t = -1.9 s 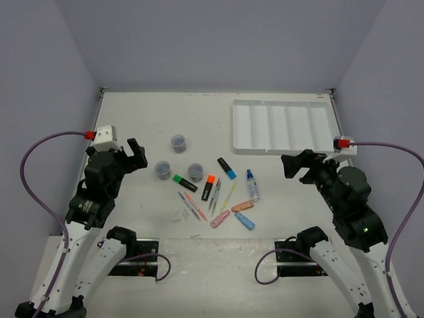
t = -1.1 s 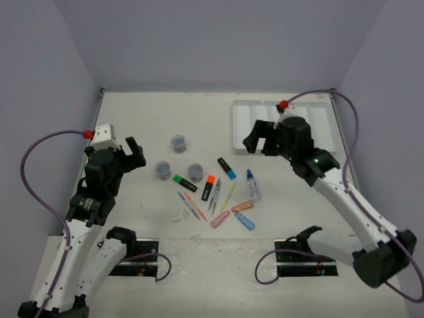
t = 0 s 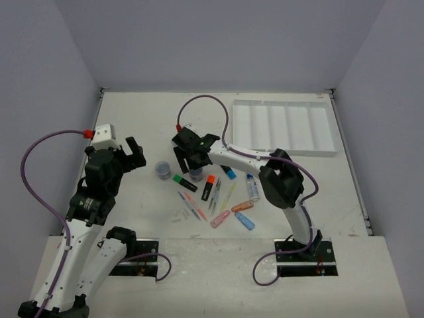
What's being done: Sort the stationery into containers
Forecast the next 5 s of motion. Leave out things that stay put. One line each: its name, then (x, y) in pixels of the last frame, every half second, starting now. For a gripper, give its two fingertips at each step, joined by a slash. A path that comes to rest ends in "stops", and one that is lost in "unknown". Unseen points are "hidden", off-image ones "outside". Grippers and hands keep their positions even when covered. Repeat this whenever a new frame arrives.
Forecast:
clear jar of paper clips: (195, 172) (197, 173) (229, 130) (255, 97) (260, 107) (262, 113) stops
robot's right gripper: (188, 169)/(205, 162) (188, 172)/(204, 166) (192, 168)/(205, 162) (253, 93)/(267, 95) (256, 107)/(268, 108) (247, 106)/(268, 107) (166, 129)/(185, 120) (173, 142)/(192, 135) (170, 142)/(187, 136) (172, 143)/(184, 139) (173, 143)/(185, 140)

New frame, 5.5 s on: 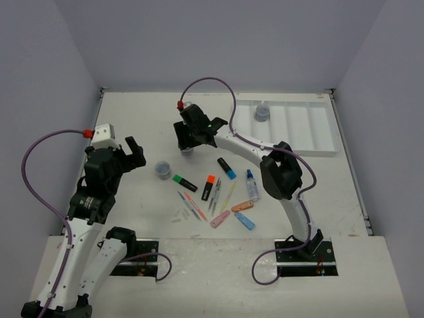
clear jar of paper clips: (187, 148) (240, 121) (262, 117) (262, 123) hidden (262, 123) (262, 123) (262, 123) hidden hidden hidden
clear jar of paper clips: (163, 170) (163, 170) (163, 170) (163, 170) (163, 170) (163, 170) (164, 172) (176, 160) (220, 143) (264, 126) (264, 133)
robot's left gripper: (116, 154)/(141, 148) (116, 154)/(141, 148) (117, 154)/(142, 148) (118, 154)/(143, 148) (115, 154)/(140, 148) (103, 157)/(128, 147) (102, 158)/(128, 148) (104, 157)/(129, 148) (107, 157)/(132, 148) stops
robot's right gripper: (180, 146)/(192, 142) (234, 116)/(247, 117) (258, 112)/(270, 114) (256, 114)/(271, 117) (187, 139)/(208, 133) (147, 171)/(164, 157) (158, 173)/(168, 164) (170, 158)/(181, 150) (262, 120)/(276, 121) (259, 126)/(272, 127) (259, 133)/(272, 135)

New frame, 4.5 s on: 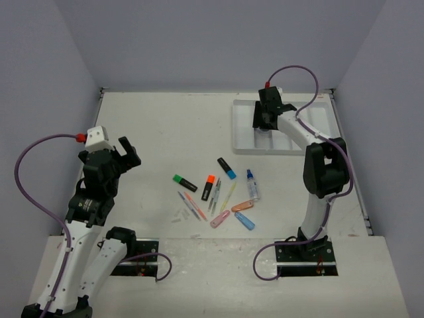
clear jar of paper clips: (264, 126) (264, 133) (262, 136) stops
thin yellow highlighter pen: (228, 197) (228, 197) (228, 197) (228, 197) (228, 197) (228, 197) (227, 196) (226, 194) (231, 190) (244, 182) (248, 182)
robot's left gripper: (108, 157)/(133, 148) (109, 157)/(134, 148) (109, 157)/(135, 148) (109, 157)/(134, 148) (110, 156)/(135, 148) (114, 155)/(139, 148) (116, 155)/(140, 148) (116, 155)/(141, 148) (142, 165)/(162, 158) (166, 202)/(188, 196) (171, 204)/(179, 203)
robot's right gripper: (259, 126)/(272, 127) (259, 133)/(272, 135) (256, 136)/(271, 137) (244, 136)/(259, 136) (230, 175)/(233, 175) (227, 191)/(231, 192) (229, 195)/(232, 195) (229, 194)/(230, 194) (233, 176)/(234, 176) (246, 178)/(247, 178) (248, 181)/(249, 181)

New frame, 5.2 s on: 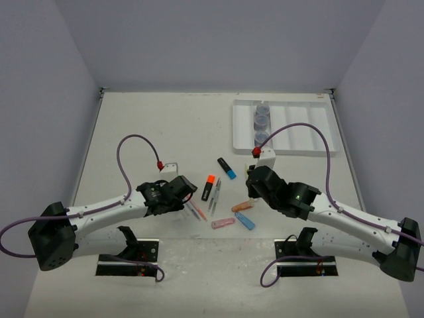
thin yellow highlighter pen: (248, 183) (248, 184) (248, 184) (242, 188) (221, 200) (213, 202) (211, 202) (209, 201) stops
small clear pen cap: (177, 213) hidden hidden hidden (197, 173) (201, 174) stops
robot's left gripper: (172, 203)/(178, 202) (173, 207)/(179, 207) (172, 210)/(177, 211) (176, 209)/(176, 209) (195, 175)/(196, 175) (202, 174)/(202, 175) stops
robot's right gripper: (247, 182)/(249, 181) (247, 182)/(248, 182) (246, 183)/(248, 183) (245, 184)/(247, 183) (219, 203)/(220, 202) (212, 203)/(212, 202) (210, 202)/(211, 201) (208, 200)/(209, 199) stops

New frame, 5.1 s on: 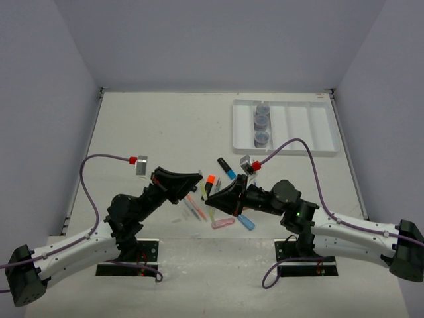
thin yellow highlighter pen: (207, 200) (207, 200) (207, 200) (208, 200) (209, 199) (209, 198) (207, 194) (205, 189) (204, 186) (203, 183) (204, 182)
small clear pen cap: (201, 175) (199, 174) (199, 173) (200, 173) (201, 173) (201, 173) (200, 171) (198, 168) (198, 167) stops
robot's left gripper: (201, 175)/(201, 175) (200, 175)/(200, 175) (199, 173)/(199, 173) (200, 173)/(200, 173) (200, 173)/(200, 173) (201, 173)/(202, 173) (201, 172)/(201, 173) (199, 170)/(199, 170) (203, 171)/(203, 172) (205, 173)/(206, 173) (201, 158)/(209, 175)
robot's right gripper: (206, 201)/(206, 199) (205, 201)/(205, 200) (205, 201)/(206, 200) (207, 200)/(208, 198) (207, 200)/(208, 199) (208, 198)/(208, 197) (207, 194)/(208, 193) (203, 187)/(203, 186) (200, 185)/(200, 183) (192, 189)/(193, 187) (194, 188)/(194, 187)

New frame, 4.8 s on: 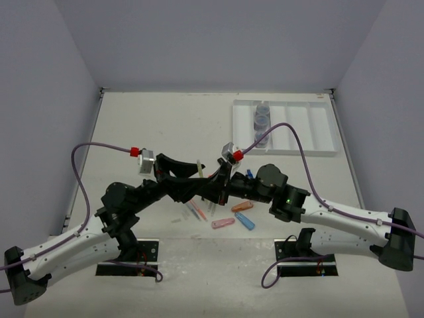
thin yellow highlighter pen: (202, 182) (206, 184) (209, 182) (210, 176) (207, 167) (213, 160) (255, 127) (268, 128) (280, 133) (285, 133) (288, 133)
small clear pen cap: (199, 164) hidden hidden hidden hidden (208, 144) (253, 112) hidden hidden (286, 122) (286, 122)
robot's left gripper: (204, 165)/(209, 178) (199, 148)/(208, 162) (210, 154)/(212, 158) (214, 157)/(214, 158) (205, 146)/(206, 147) (191, 147)/(205, 155) (145, 143)/(169, 143) (145, 166)/(170, 169) (145, 168)/(170, 171) (137, 169)/(163, 169) (135, 170)/(161, 169)
robot's right gripper: (192, 189)/(192, 188) (194, 190)/(195, 188) (197, 188)/(198, 186) (200, 182)/(201, 181) (197, 168)/(198, 167) (202, 168)/(202, 166) (244, 137)/(246, 136) (281, 121)/(282, 121) (277, 130)/(285, 129) (249, 131)/(266, 128) (215, 193)/(219, 191)

